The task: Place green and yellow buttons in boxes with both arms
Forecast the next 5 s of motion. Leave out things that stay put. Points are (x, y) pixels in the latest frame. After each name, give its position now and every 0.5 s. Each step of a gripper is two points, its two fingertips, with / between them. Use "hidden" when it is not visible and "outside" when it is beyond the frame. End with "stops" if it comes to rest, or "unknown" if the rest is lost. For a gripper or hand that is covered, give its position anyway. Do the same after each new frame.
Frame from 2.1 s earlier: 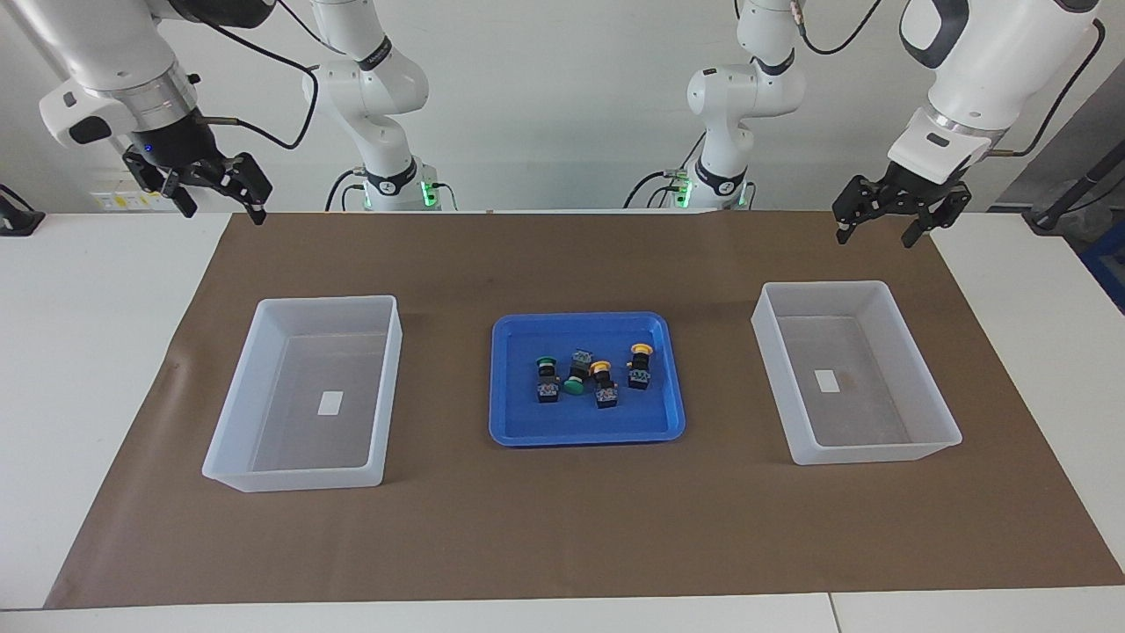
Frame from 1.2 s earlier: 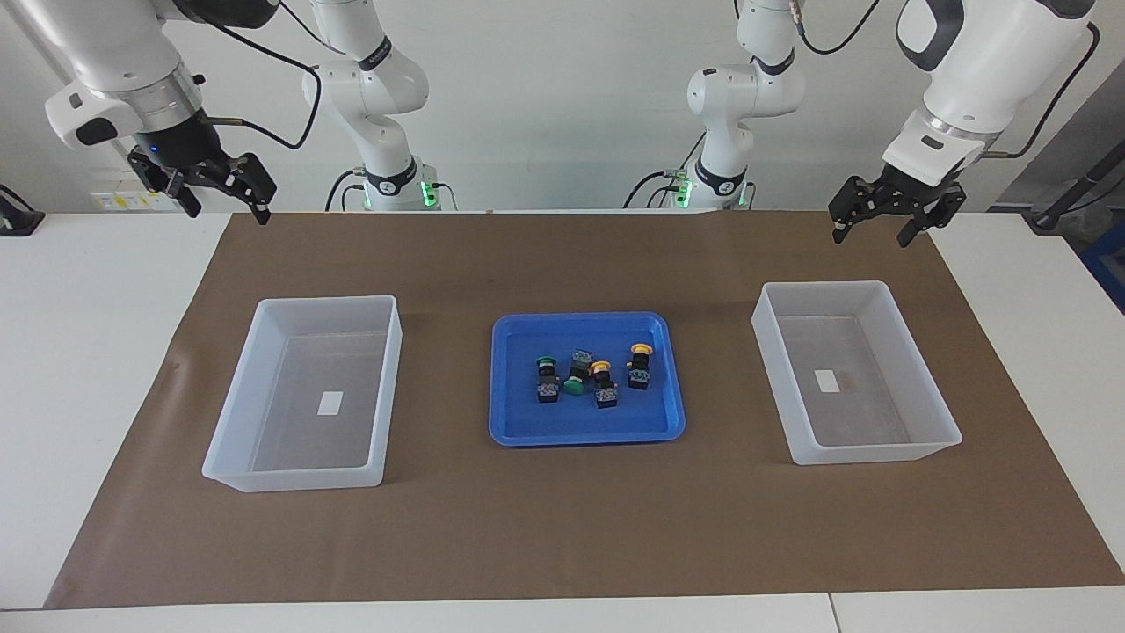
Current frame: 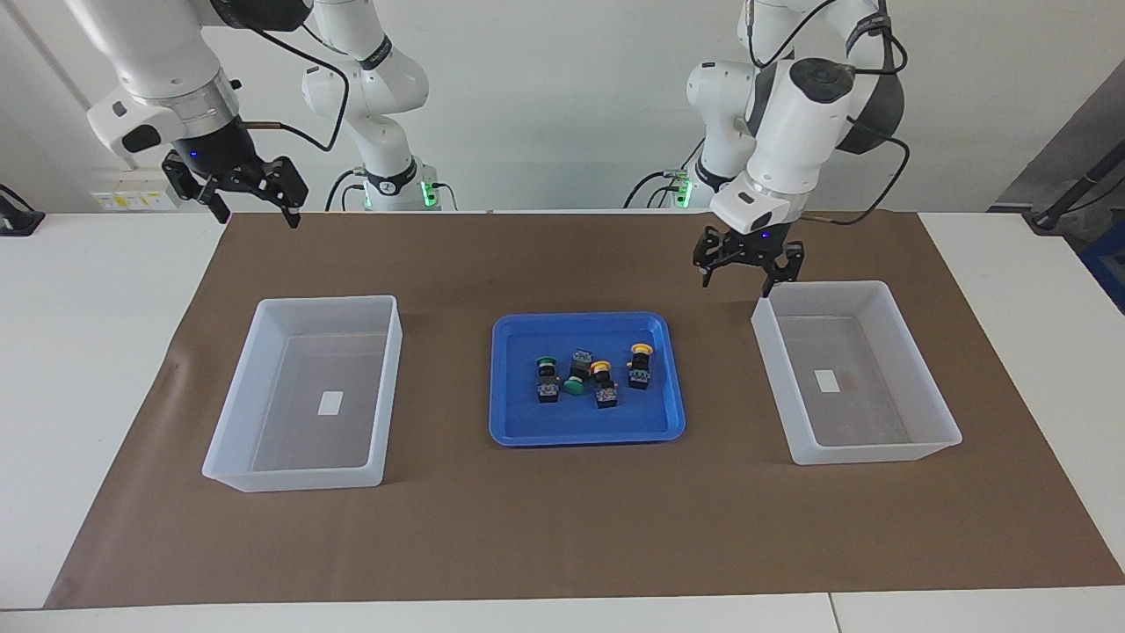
green push button: (547, 378) (547, 378) (547, 378) (547, 378) (547, 378) (547, 378) (547, 378) (547, 378) (545, 377) (515, 369) (400, 362)
yellow push button: (640, 366) (640, 366) (640, 366) (640, 366) (639, 365) (638, 364) (689, 351) (790, 348) (877, 359) (891, 381) (872, 398)
robot's left gripper: (713, 283)/(768, 292) (657, 323)/(708, 332) (631, 347)/(680, 356) (617, 363)/(664, 370) (619, 364)/(658, 371) (625, 364)/(641, 367) (677, 341)/(695, 343) (771, 346)/(788, 345) (876, 357)/(894, 355) (879, 381)/(898, 379) (862, 395)/(880, 394)
robot's right gripper: (225, 218)/(290, 222) (239, 218)/(303, 222) (293, 266)/(356, 264) (369, 337)/(427, 331) (432, 358)/(485, 350) (472, 376)/(523, 366) (499, 385)/(547, 374) (518, 390)/(558, 380) (530, 388)/(562, 381) (519, 381)/(541, 378) (387, 359)/(412, 359)

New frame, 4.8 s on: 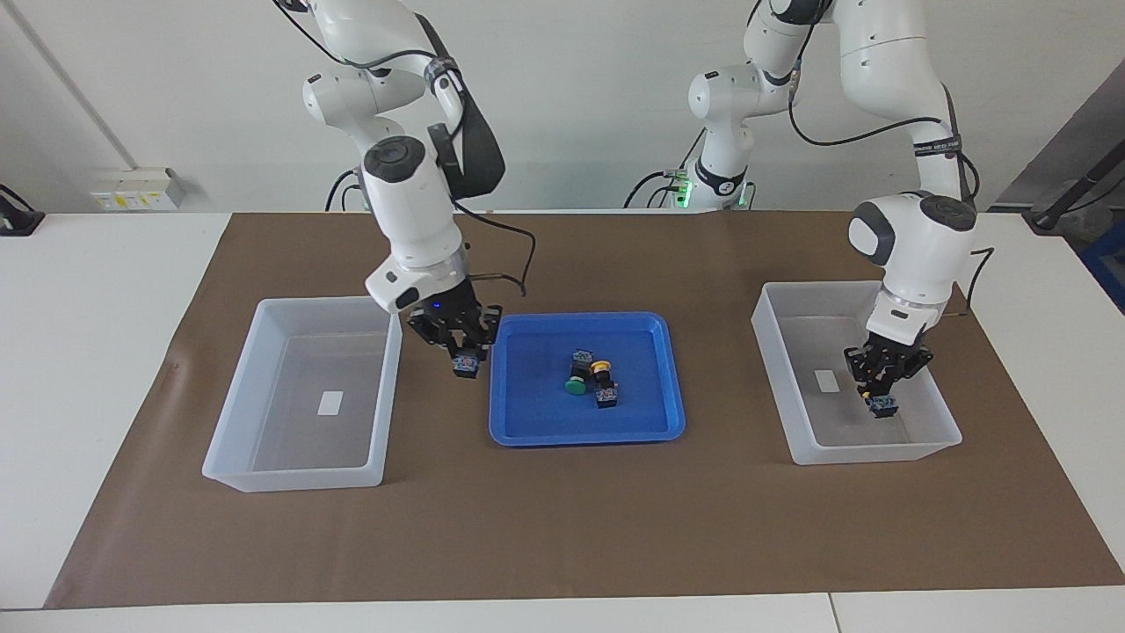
green push button: (464, 355) (303, 372) (311, 392) (320, 399) stops
yellow push button: (603, 383) (603, 383) (603, 383) (603, 383) (603, 383) (604, 383) (609, 382) (658, 363) (748, 364) (831, 380) (843, 399)
robot's left gripper: (867, 394)/(885, 393) (853, 394)/(890, 392) (821, 362)/(874, 362) (696, 349)/(749, 349) (610, 373)/(658, 372) (588, 399)/(631, 398) (601, 403)/(622, 402) (648, 382)/(669, 379) (739, 378)/(761, 375) (831, 395)/(854, 393) (842, 421)/(865, 420)
robot's right gripper: (457, 358)/(481, 358) (286, 374)/(312, 372) (301, 393)/(326, 391) (291, 392)/(338, 389) (272, 372)/(328, 367) (293, 325)/(352, 324) (341, 313)/(399, 313) (419, 322)/(473, 323) (514, 356)/(562, 362) (559, 372)/(604, 378) (573, 377)/(594, 380)

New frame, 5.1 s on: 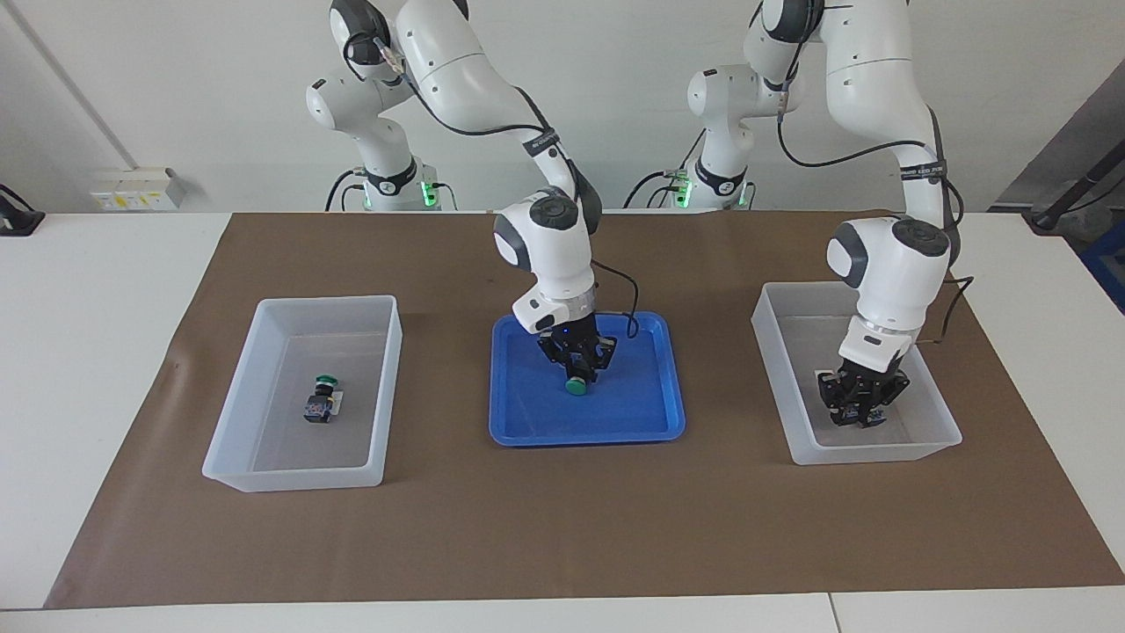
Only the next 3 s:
green push button: (578, 373) (461, 348) (343, 344) (345, 358) (353, 368) stops
robot's left gripper: (840, 421)/(862, 420) (835, 418)/(862, 417) (835, 413)/(886, 410) (836, 355)/(894, 355) (832, 281)/(895, 284) (830, 242)/(893, 244) (831, 235)/(893, 237)
robot's right gripper: (572, 377)/(593, 380) (466, 349)/(489, 354) (329, 343)/(354, 344) (335, 355)/(357, 356) (323, 354)/(366, 355) (304, 347)/(356, 348) (264, 291)/(325, 292)

